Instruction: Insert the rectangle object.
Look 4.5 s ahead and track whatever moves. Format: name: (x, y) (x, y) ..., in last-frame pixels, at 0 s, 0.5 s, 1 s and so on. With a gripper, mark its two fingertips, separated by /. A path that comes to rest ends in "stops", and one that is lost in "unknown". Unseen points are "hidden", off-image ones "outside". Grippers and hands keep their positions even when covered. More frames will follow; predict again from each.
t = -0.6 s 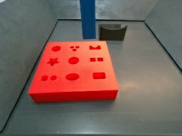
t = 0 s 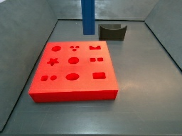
blue rectangular peg: (88, 7) (99, 18) (110, 30) (107, 38) (101, 44) (101, 48) (101, 51) (100, 60) (99, 70) (100, 72)
red block with shaped holes: (75, 70) (75, 70) (75, 70) (75, 70) (75, 70) (75, 70) (75, 70) (74, 70) (74, 73) (73, 74)
gripper: outside outside (120, 4)/(101, 6) (110, 23)/(93, 24) (109, 26)/(91, 27) (107, 31)/(90, 32) (108, 34)/(90, 35) (108, 42)/(91, 42) (107, 61)/(91, 61) (108, 59)/(92, 59)

